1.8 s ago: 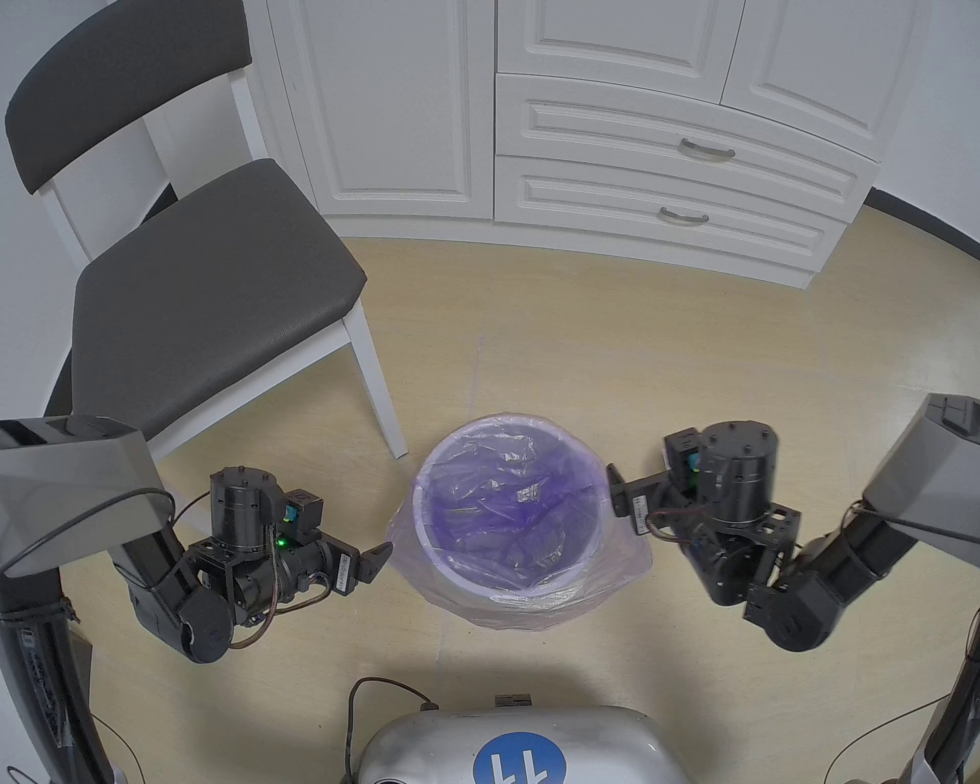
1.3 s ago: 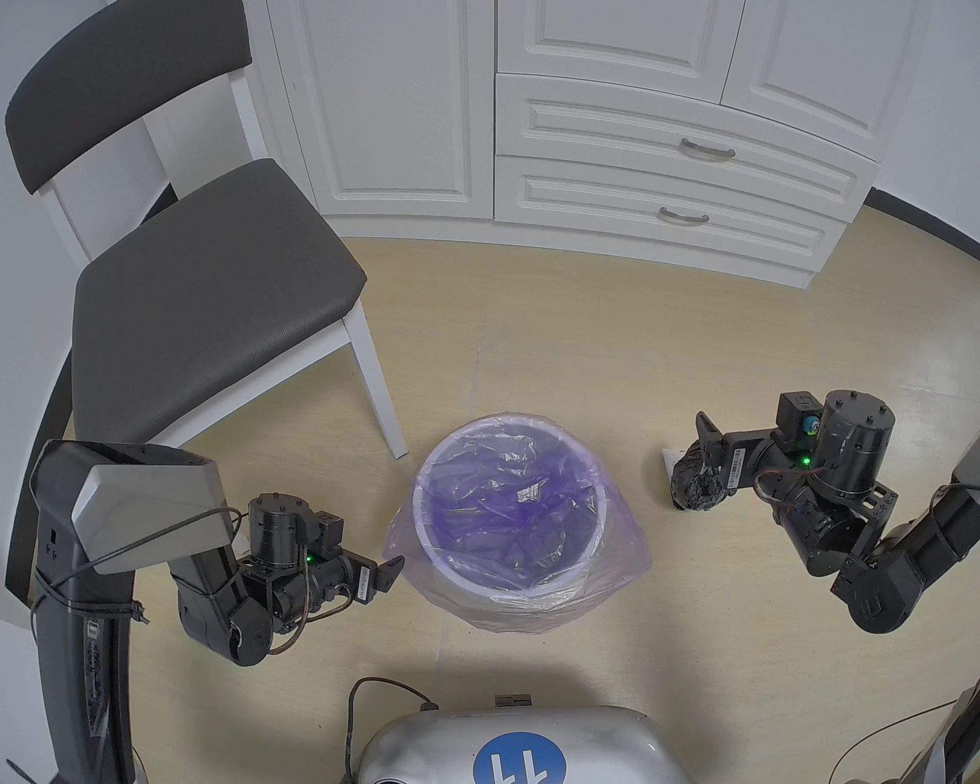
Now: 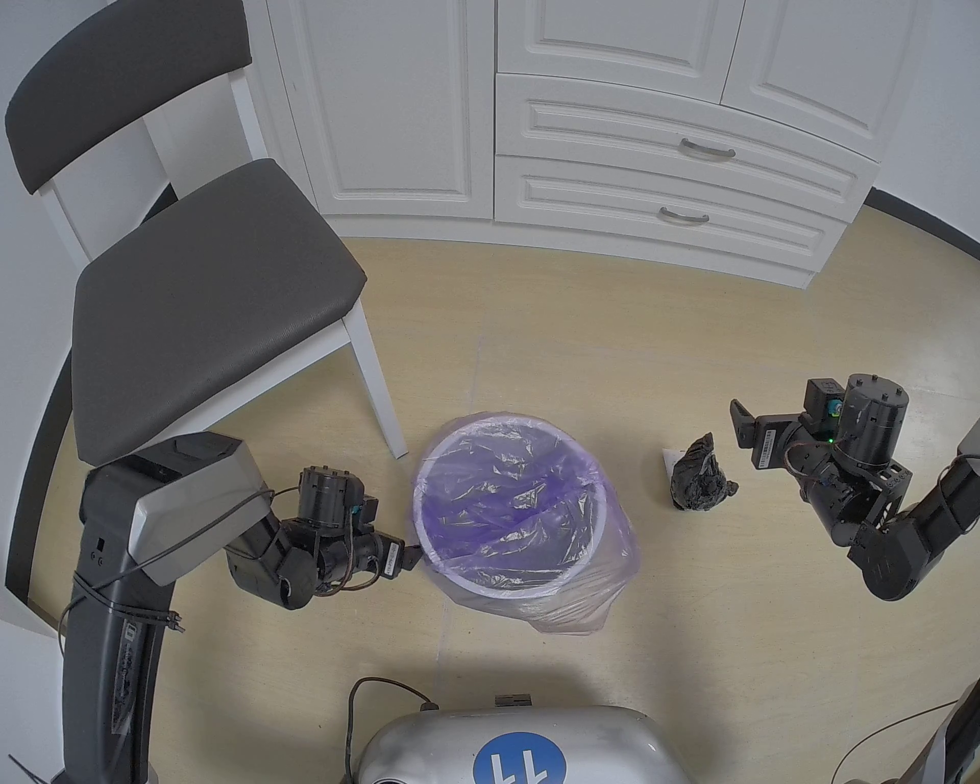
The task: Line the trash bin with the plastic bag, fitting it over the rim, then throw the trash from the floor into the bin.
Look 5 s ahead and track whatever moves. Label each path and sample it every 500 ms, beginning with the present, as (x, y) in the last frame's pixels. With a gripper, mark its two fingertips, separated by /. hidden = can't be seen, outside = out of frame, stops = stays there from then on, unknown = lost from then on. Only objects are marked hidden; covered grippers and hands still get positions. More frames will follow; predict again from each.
robot's left gripper: (360, 526)/(419, 548) (334, 533)/(398, 558) (320, 530)/(386, 556) (307, 532)/(372, 556) (308, 534)/(374, 559) (308, 527)/(374, 552) (303, 529)/(369, 554) (278, 535)/(348, 563) (266, 538)/(336, 565) (255, 532)/(324, 556) (250, 529)/(319, 551)
robot's right gripper: (737, 404)/(809, 401) (666, 486)/(736, 477) (620, 534)/(685, 525) (599, 548)/(661, 543) (610, 548)/(672, 543) (624, 539)/(686, 532) (658, 531)/(725, 509) (723, 463)/(787, 448) (678, 447)/(733, 457) (675, 454)/(722, 472) (679, 463)/(725, 483)

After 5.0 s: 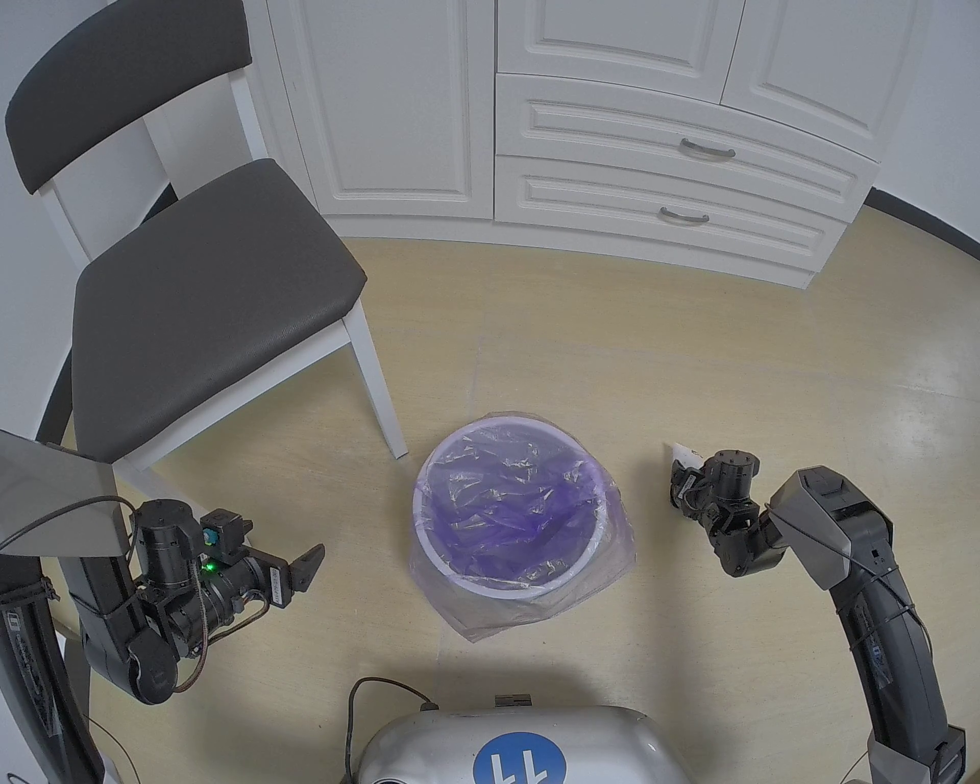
crumpled black plastic bag: (698, 487) (706, 502) (738, 500) (781, 481) (783, 494) (748, 521) (689, 513) (632, 509) (584, 500) (547, 498) (531, 512)
white paper wrapper: (688, 469) (701, 482) (725, 481) (762, 461) (745, 480) (706, 486) (644, 488) (583, 489) (535, 480) (505, 480) (494, 499)
robot's left gripper: (249, 528)/(318, 550) (246, 523)/(315, 544) (240, 513)/(310, 535) (232, 501)/(303, 523) (227, 492)/(300, 515) (225, 482)/(300, 507) (219, 464)/(296, 490) (213, 454)/(291, 480) (204, 442)/(282, 467) (192, 431)/(269, 452) (190, 430)/(267, 451)
robot's right gripper: (680, 463)/(725, 483) (706, 493)/(711, 494) (737, 488)/(742, 489) (777, 461)/(784, 460) (768, 473)/(774, 469) (734, 482)/(740, 481) (665, 487)/(674, 484) (637, 527)/(644, 519) (544, 461)/(552, 454) (512, 489)/(518, 482) (511, 507)/(516, 501)

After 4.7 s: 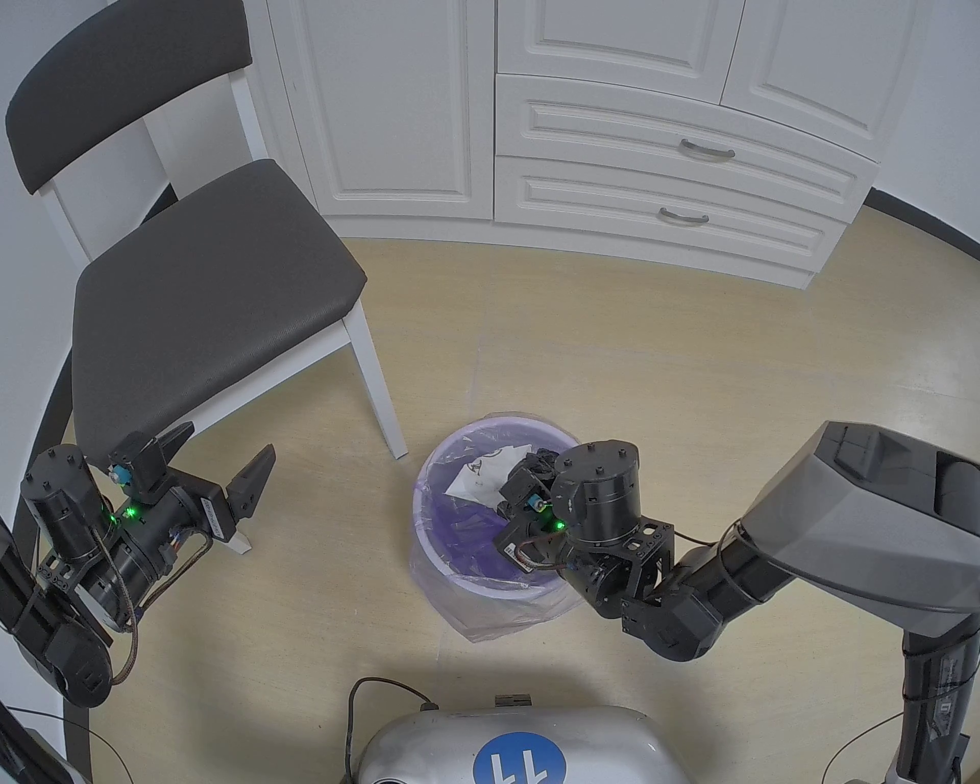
crumpled black plastic bag: (534, 498) (529, 519) (524, 541) (523, 517) (522, 493) (526, 505) (529, 518) (522, 533) (518, 546) stops
white paper wrapper: (495, 481) (493, 508) (492, 534) (492, 505) (492, 476) (495, 491) (496, 505) (489, 517) (484, 527) stops
robot's left gripper: (191, 430)/(268, 451) (190, 430)/(267, 451) (189, 429)/(266, 450) (188, 430)/(265, 451) (190, 432)/(266, 453) (189, 432)/(266, 453) (189, 432)/(266, 453) (189, 432)/(266, 453) (189, 433)/(266, 454) (200, 443)/(277, 467) (216, 460)/(293, 486)
robot's right gripper: (512, 486)/(518, 480) (509, 518)/(515, 512) (509, 539)/(514, 533) (511, 510)/(516, 504) (508, 479)/(514, 475) (525, 522)/(530, 517) (519, 500)/(524, 495) (509, 513)/(531, 488) (490, 517)/(542, 460) (520, 494)/(584, 436) (615, 505)/(681, 460)

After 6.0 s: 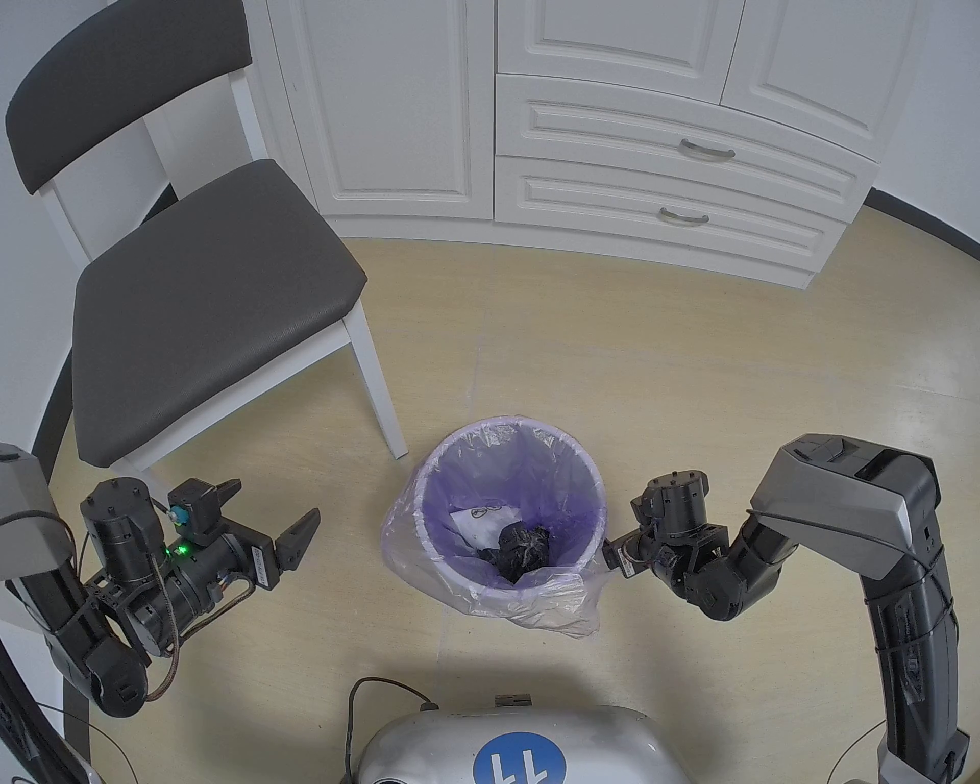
robot's left gripper: (238, 487)/(314, 514) (307, 490)/(375, 514) (356, 508)/(414, 529) (368, 501)/(423, 520) (334, 492)/(391, 506) (314, 511)/(377, 530) (287, 494)/(361, 521) (221, 452)/(304, 481) (148, 411)/(229, 435) outside/(58, 319) outside
robot's right gripper: (609, 540)/(668, 509) (611, 550)/(669, 521) (613, 551)/(670, 521) (620, 547)/(675, 515) (625, 529)/(680, 500) (660, 526)/(721, 499) (711, 500)/(780, 480) (770, 465)/(843, 450) (839, 441)/(909, 430) (953, 390)/outside outside

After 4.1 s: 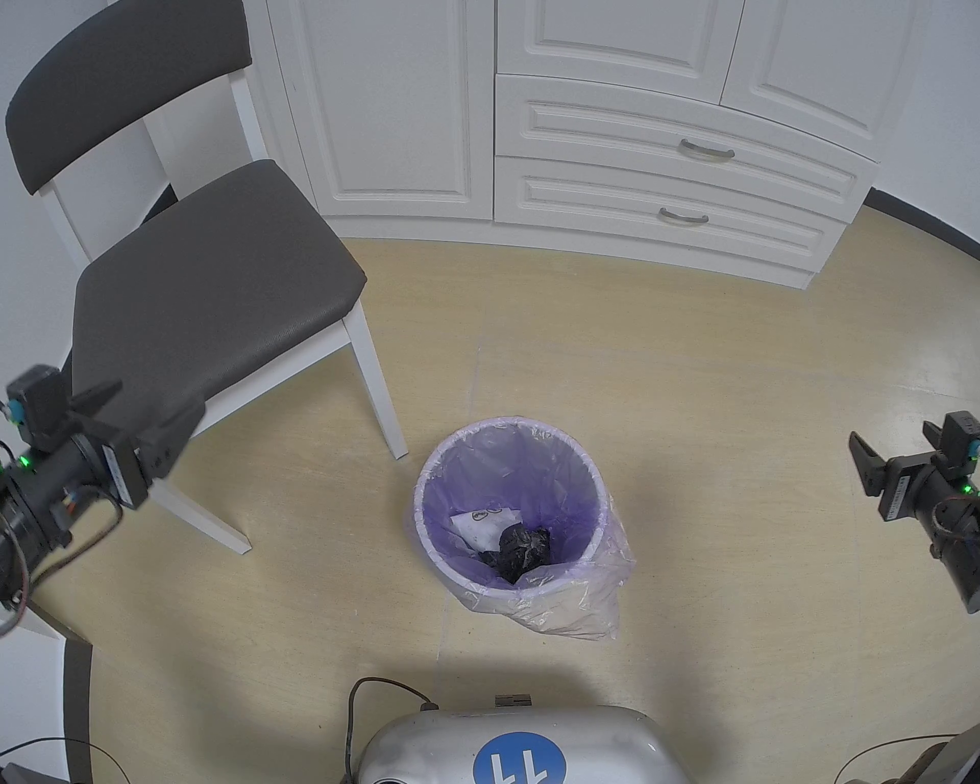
robot's left gripper: (118, 385)/(197, 402) outside/(32, 319) outside outside outside outside outside/(57, 651) (26, 649)/(91, 675) (44, 657)/(114, 694) stops
robot's right gripper: (857, 436)/(926, 427) (975, 379)/outside outside outside outside outside outside (966, 617)/outside (943, 636)/outside (936, 643)/outside (933, 646)/outside

